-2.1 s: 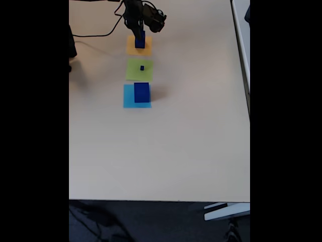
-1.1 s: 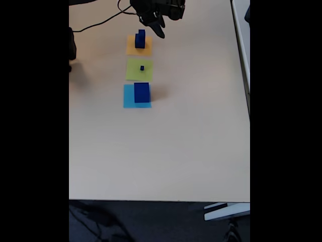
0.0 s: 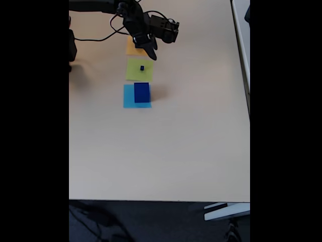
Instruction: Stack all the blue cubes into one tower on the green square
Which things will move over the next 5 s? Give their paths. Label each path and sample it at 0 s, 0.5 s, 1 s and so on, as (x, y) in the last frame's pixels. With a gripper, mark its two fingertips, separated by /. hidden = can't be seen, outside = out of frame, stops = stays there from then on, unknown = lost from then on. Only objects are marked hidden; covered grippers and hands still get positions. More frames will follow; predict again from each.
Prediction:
tiny blue cube: (142, 68) (142, 68) (142, 68) (142, 68) (142, 68) (142, 68) (142, 68) (142, 68) (143, 66) (143, 63) (145, 57)
gripper: (158, 52)/(157, 59) (155, 52)/(154, 60) (152, 57)/(151, 64) (148, 61)/(147, 67) (146, 63)/(145, 69) (146, 66)/(145, 72) (145, 66)/(144, 71) (144, 67)/(143, 70) (144, 67)/(144, 68) (143, 66)/(143, 67) (145, 59)/(145, 60)

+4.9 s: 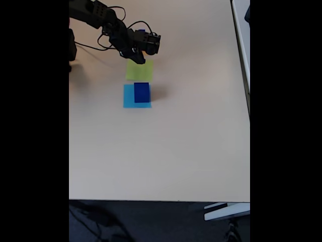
tiny blue cube: (144, 61) (148, 43) (147, 36) (147, 28) (146, 28) (144, 29) (144, 30) (144, 30) (144, 30) hidden hidden
gripper: (144, 61)/(144, 62) (148, 44)/(148, 46) (149, 33)/(149, 34) (148, 28)/(148, 30) (148, 27)/(147, 29) (145, 30)/(145, 32) (145, 30)/(145, 32) (145, 30)/(145, 35) (157, 21)/(156, 28) (168, 27)/(167, 35) (169, 44)/(167, 52)

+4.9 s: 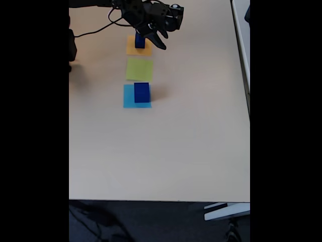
large blue cube: (142, 93) (142, 93) (142, 93) (142, 93) (142, 93) (142, 93) (141, 91) (141, 89) (142, 83) (146, 66) (144, 63)
gripper: (169, 40)/(167, 48) (163, 56)/(161, 66) (154, 66)/(151, 77) (151, 72)/(148, 87) (147, 77)/(143, 96) (147, 85)/(144, 102) (145, 87)/(144, 99) (146, 87)/(144, 96) (147, 79)/(146, 89) (150, 65)/(149, 74) (149, 59)/(149, 68)

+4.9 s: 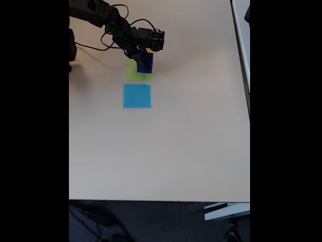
gripper: (150, 60)/(149, 70) (148, 58)/(148, 68) (147, 58)/(147, 68) (147, 59)/(147, 68) (147, 59)/(147, 68) (146, 59)/(146, 69) (146, 60)/(146, 71) (147, 59)/(148, 71) (160, 48)/(162, 59) (167, 24)/(168, 33) (164, 19)/(165, 25)

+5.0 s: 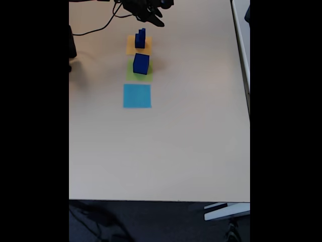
tiny blue cube: (144, 30) (144, 30) (144, 30) (144, 30) (144, 30) (144, 30) (144, 30) (144, 30) (144, 30) (145, 30) (148, 40)
gripper: (164, 19)/(165, 25) (156, 21)/(157, 27) (149, 24)/(150, 31) (147, 25)/(148, 31) (146, 26)/(147, 32) (146, 28)/(147, 33) (146, 29)/(147, 35) (146, 30)/(147, 35) (145, 30)/(146, 31) (147, 31)/(147, 32) (150, 43)/(150, 44)

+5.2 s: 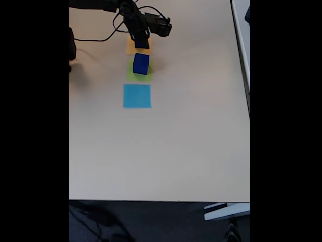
tiny blue cube: (147, 46) (144, 53) (144, 56) (143, 58) stops
small blue cube: hidden hidden hidden hidden hidden (142, 34) (142, 34) (142, 34) (144, 33) (147, 30) (149, 28)
gripper: (149, 47)/(149, 48) (145, 54)/(145, 55) (144, 58)/(144, 59) (144, 57)/(144, 59) (146, 54)/(147, 62) (162, 23)/(162, 34) (153, 22)/(153, 34) (147, 28)/(147, 40) (144, 31)/(145, 41) (144, 32)/(144, 36) (151, 27)/(152, 31)

